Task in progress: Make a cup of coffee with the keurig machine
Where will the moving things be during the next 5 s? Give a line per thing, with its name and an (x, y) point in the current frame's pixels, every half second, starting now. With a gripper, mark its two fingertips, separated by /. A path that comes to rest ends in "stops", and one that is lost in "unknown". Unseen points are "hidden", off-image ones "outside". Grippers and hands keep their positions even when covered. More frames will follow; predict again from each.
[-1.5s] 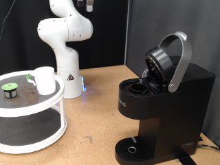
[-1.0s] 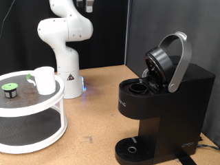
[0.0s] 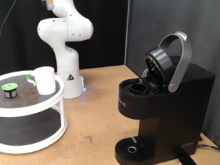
coffee pod with green top: (10, 90) (10, 90) (10, 90) (10, 90) (10, 90) (10, 90) (10, 90) (10, 90) (10, 90) (10, 90) (12, 86)
white robot gripper: (50, 9)/(44, 6) (40, 15)/(31, 12) (30, 21)/(17, 17) (20, 26)/(3, 23) (21, 48)/(2, 43) (20, 65)/(1, 60) (17, 73)/(0, 68) (15, 85)/(0, 78) (18, 91)/(0, 84) (17, 92)/(3, 86) (17, 86)/(7, 82)

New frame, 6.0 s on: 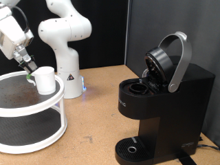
coffee pod with green top: (29, 65) (44, 57) (60, 49) (77, 42) (96, 35) (116, 32) (131, 37) (133, 48) (134, 65) (135, 81) (137, 85)
white robot gripper: (29, 61)/(23, 64) (44, 54)/(39, 56) (59, 47)/(56, 47) (77, 41)/(74, 40) (96, 35)/(94, 33) (117, 32)/(114, 30) (132, 37)/(128, 34) (135, 49)/(131, 46) (136, 65)/(133, 61) (138, 82)/(134, 77) (140, 86)/(136, 81)

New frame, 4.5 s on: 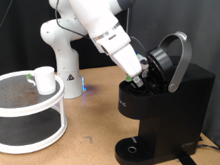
coffee pod with green top: (135, 81) (137, 85) (138, 89) stops
white robot gripper: (138, 82)/(134, 77) (140, 86)/(136, 81) (142, 90)/(138, 84) (144, 76)/(137, 70) (146, 54)/(135, 50) (147, 31)/(132, 31) (164, 24)/(148, 25) (182, 17)/(164, 19) (197, 10)/(177, 11) (209, 7)/(188, 7) (215, 11)/(195, 10)

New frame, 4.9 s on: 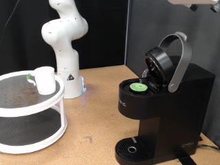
black Keurig lid with silver handle: (167, 62) (167, 62) (167, 62) (167, 62) (161, 62) (153, 70) (147, 79) (147, 82) stops
white robot gripper: (216, 10)/(195, 9) (208, 19)/(197, 18) (198, 29)/(194, 28) (189, 34)/(186, 33) (173, 34)/(170, 33) (148, 47)/(146, 45) (125, 68)/(123, 66) (118, 86)/(117, 85) (122, 77)/(120, 76) (119, 61)/(118, 59) (104, 52)/(102, 51)

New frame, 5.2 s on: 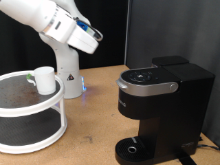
white robot gripper: (97, 49)/(95, 48) (89, 47)/(85, 44) (73, 43)/(70, 41) (57, 40)/(55, 38) (44, 38)/(42, 36) (31, 35)/(32, 32) (16, 39)/(20, 35) (10, 57)/(16, 52) (10, 74)/(18, 66) (23, 81)/(30, 70) (34, 82)/(36, 72)

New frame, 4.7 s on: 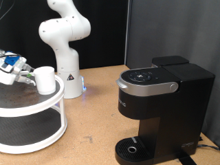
white mug with green-taped handle: (43, 80) (45, 78) (47, 72) (48, 66) (51, 59) (57, 60) (71, 69) (79, 75) (81, 87) (85, 104) (85, 108)
white robot gripper: (30, 82)/(35, 71) (37, 82)/(37, 73) (38, 76)/(39, 69) (39, 70)/(40, 65) (41, 63)/(42, 60) (47, 63)/(48, 60) (60, 72)/(61, 69) (68, 78)/(69, 75) (69, 89)/(71, 86) (73, 106)/(75, 102) (74, 109)/(76, 106)

